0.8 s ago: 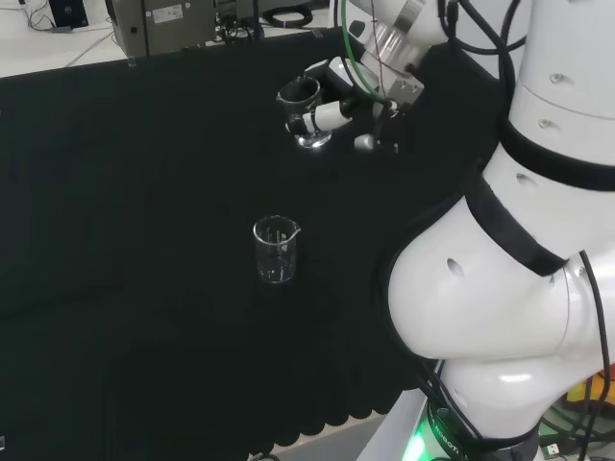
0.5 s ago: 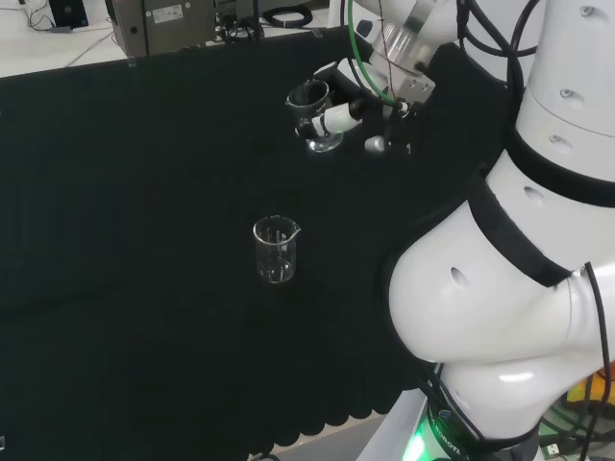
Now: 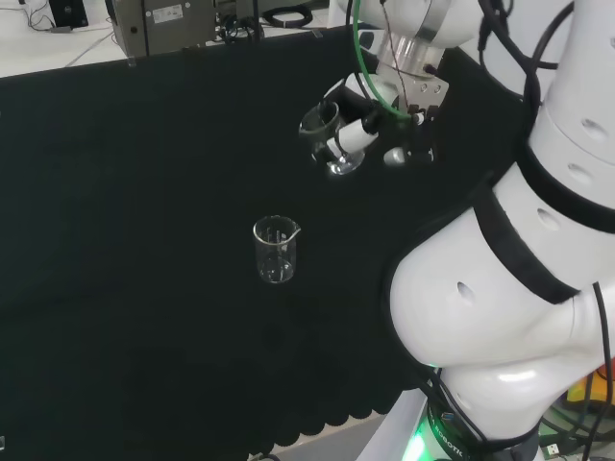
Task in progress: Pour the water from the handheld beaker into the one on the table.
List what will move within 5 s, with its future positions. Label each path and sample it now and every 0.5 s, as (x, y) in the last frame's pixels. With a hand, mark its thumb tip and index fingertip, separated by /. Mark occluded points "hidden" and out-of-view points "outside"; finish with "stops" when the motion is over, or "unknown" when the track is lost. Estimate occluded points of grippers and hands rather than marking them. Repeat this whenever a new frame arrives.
clear glass beaker: (332, 138) (332, 175) (329, 185) (325, 195) (321, 203) (314, 203) stops
white robot hand: (316, 157)/(313, 117) (322, 197)/(310, 158) (322, 206)/(306, 167) (321, 215)/(301, 176) (320, 222)/(295, 184) (314, 223)/(287, 186) (307, 225)/(280, 188) (310, 225)/(282, 189) (311, 226)/(283, 191) (311, 227)/(281, 192) (307, 228)/(279, 194)

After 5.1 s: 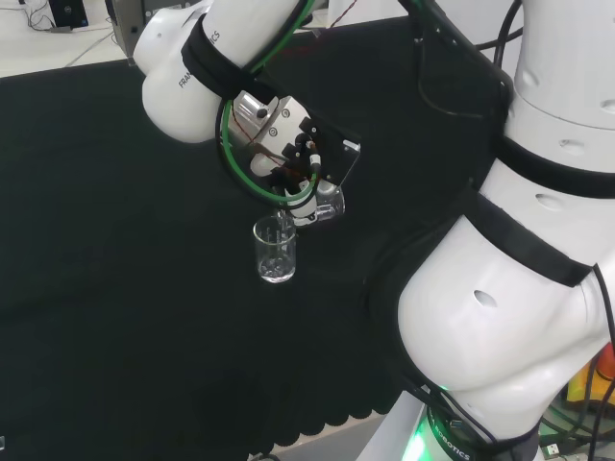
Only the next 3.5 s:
clear glass beaker: (309, 205) (308, 205) (307, 204) (309, 200) (313, 194) (318, 190) (311, 188) (306, 177)
white robot hand: (307, 228)/(278, 195) (305, 229)/(275, 197) (303, 229)/(273, 197) (305, 223)/(276, 191) (308, 216)/(280, 182) (314, 210)/(287, 174) (308, 209)/(285, 171) (299, 198)/(284, 159)

